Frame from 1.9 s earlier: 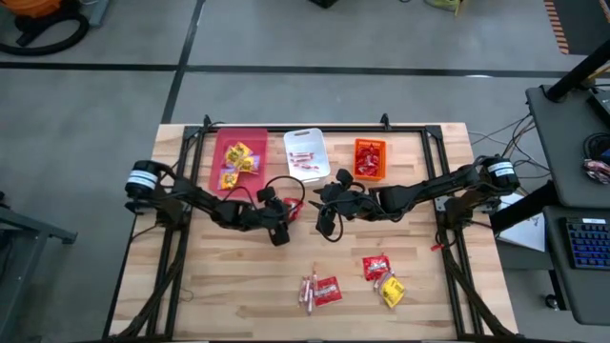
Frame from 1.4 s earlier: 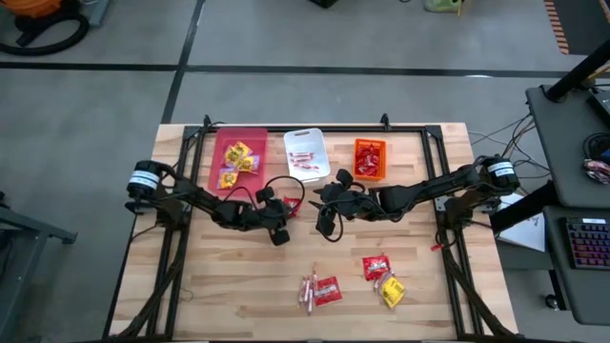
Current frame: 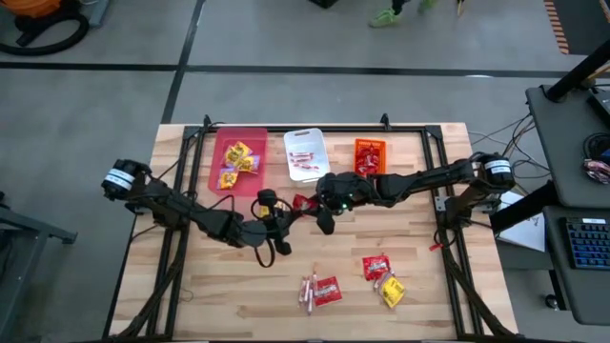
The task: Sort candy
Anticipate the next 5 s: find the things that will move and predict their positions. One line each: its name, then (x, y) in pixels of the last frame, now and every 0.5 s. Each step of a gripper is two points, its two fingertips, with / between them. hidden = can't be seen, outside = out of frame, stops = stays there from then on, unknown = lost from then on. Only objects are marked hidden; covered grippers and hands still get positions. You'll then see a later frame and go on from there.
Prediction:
red candy packet: (303, 204) (301, 206) (317, 197) (358, 171) (369, 159) stops
robot's left gripper: (301, 211)/(301, 211) (302, 212)/(303, 212) (297, 202)/(300, 209) (281, 197)/(284, 203) (269, 202)/(271, 206) (268, 209)/(270, 215) (275, 215)/(278, 226) (274, 212)/(277, 223) (273, 210)/(277, 219) (275, 218)/(275, 218) (277, 219)/(277, 219)
robot's right gripper: (302, 211)/(304, 203) (301, 206)/(301, 205) (302, 198)/(302, 198) (345, 159)/(345, 159) (372, 152)/(372, 152) (366, 157)/(370, 154) (366, 146)/(371, 142) (349, 167)/(352, 162) (341, 190)/(344, 184) (342, 192)/(344, 186) (309, 191)/(310, 186)

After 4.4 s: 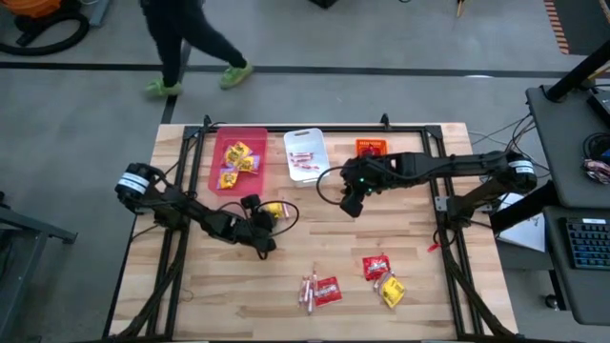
yellow candy packet: (272, 211) (273, 213) hidden hidden hidden (243, 163) (243, 163) (243, 163) (246, 163) (250, 164) (251, 164)
robot's left gripper: (275, 216)/(276, 218) (278, 221)/(278, 221) (255, 187)/(255, 187) (241, 166)/(241, 166) (241, 163)/(241, 163) (244, 167)/(244, 167) (244, 167)/(244, 167) (245, 167)/(245, 167) (250, 167)/(250, 167) (250, 165)/(250, 165) (248, 159)/(248, 159)
robot's right gripper: (342, 191)/(344, 185) (317, 195)/(318, 189) (303, 177)/(304, 174) (316, 193)/(317, 190) (316, 194)/(317, 191) (317, 195)/(318, 192) (317, 195)/(318, 192) (315, 193)/(316, 190) (315, 198)/(315, 195) stops

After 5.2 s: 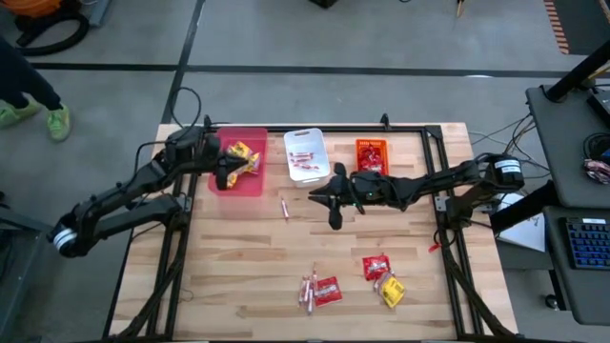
yellow candy packet: (252, 164) (252, 170) (252, 174) (252, 177) (251, 180) (251, 182) (253, 179) (256, 166) (254, 160) (246, 167) (245, 176)
robot's left gripper: (248, 161)/(248, 161) (250, 172)/(250, 172) (248, 175)/(248, 175) (249, 179)/(249, 179) (248, 180)/(248, 180) (248, 182)/(248, 182) (248, 181)/(247, 181) (240, 156)/(242, 160) (226, 133)/(230, 137) stops
robot's right gripper: (308, 197)/(309, 194) (294, 191)/(294, 188) (279, 182)/(279, 179) (277, 191)/(277, 180) (269, 187)/(269, 172) (253, 190)/(252, 176) (252, 183)/(252, 183) (257, 161)/(257, 160) (260, 157)/(260, 157) (244, 169)/(244, 168) (244, 173)/(245, 172)

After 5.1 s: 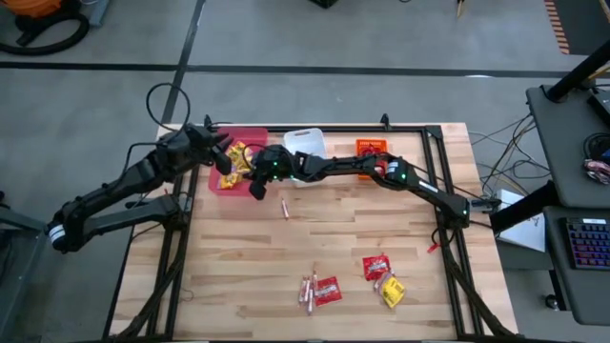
robot's left gripper: (229, 135)/(233, 139) (231, 139)/(235, 142) (244, 160)/(247, 163) (254, 176)/(256, 180) stops
robot's right gripper: (244, 173)/(245, 171) (244, 172)/(248, 164) (256, 187)/(257, 179) (284, 223)/(286, 215) (283, 209)/(289, 202) (284, 212)/(288, 207) (290, 215)/(291, 213) (296, 211)/(297, 210) (303, 160)/(303, 158) (304, 153)/(304, 151) (305, 155)/(306, 147)

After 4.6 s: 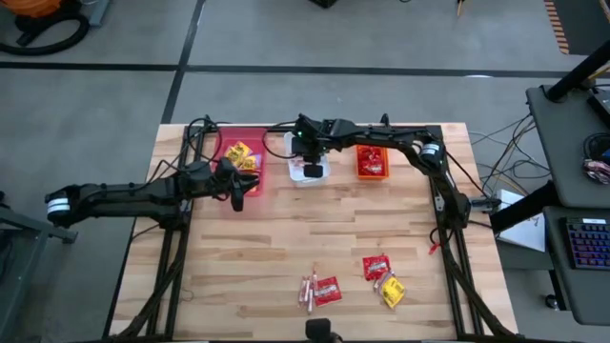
red candy packet: (376, 267) (376, 267) (376, 267) (376, 267) hidden hidden hidden hidden hidden (354, 224) (357, 172)
robot's left gripper: (258, 178)/(259, 181) (258, 178)/(260, 182) (262, 177)/(264, 180) (266, 181)/(267, 184) (269, 191)/(270, 195) (269, 193)/(270, 197) (270, 190)/(271, 194) (272, 186)/(272, 191) stops
robot's right gripper: (305, 155)/(305, 151) (304, 156)/(305, 147) (305, 179)/(306, 171) (310, 211)/(309, 202) (322, 239)/(322, 231) (361, 266)/(361, 257) (382, 275)/(382, 266) (373, 265)/(373, 257) (368, 258)/(368, 257) (357, 239)/(357, 239) (366, 158)/(366, 158)

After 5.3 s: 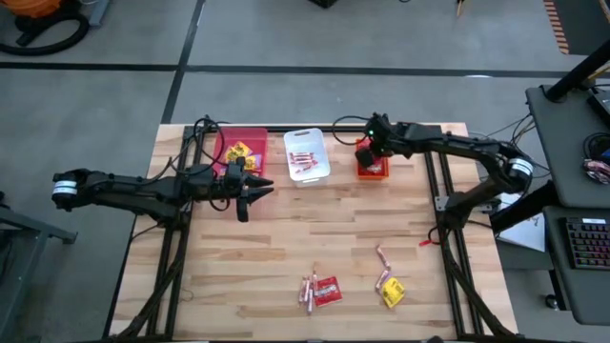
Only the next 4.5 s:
pink candy roll: (303, 291) (303, 291) (303, 291) (303, 291) (303, 291) (303, 291) (303, 290) (303, 289) (306, 281) (319, 264)
robot's left gripper: (273, 184)/(274, 188) (273, 184)/(274, 189) (279, 205)/(279, 209) (281, 243)/(281, 246) (291, 275)/(293, 279) (299, 283)/(305, 292) (295, 280)/(301, 287) (294, 282)/(294, 283) (298, 279)/(298, 279) (317, 269)/(317, 270)
robot's right gripper: (373, 147)/(373, 147) (369, 151)/(372, 149) (368, 148)/(377, 142) (359, 193)/(364, 184) (362, 223)/(367, 212) (364, 229)/(368, 218) (365, 232)/(369, 221) (367, 232)/(370, 221) (355, 240)/(356, 230) (342, 253)/(339, 241)

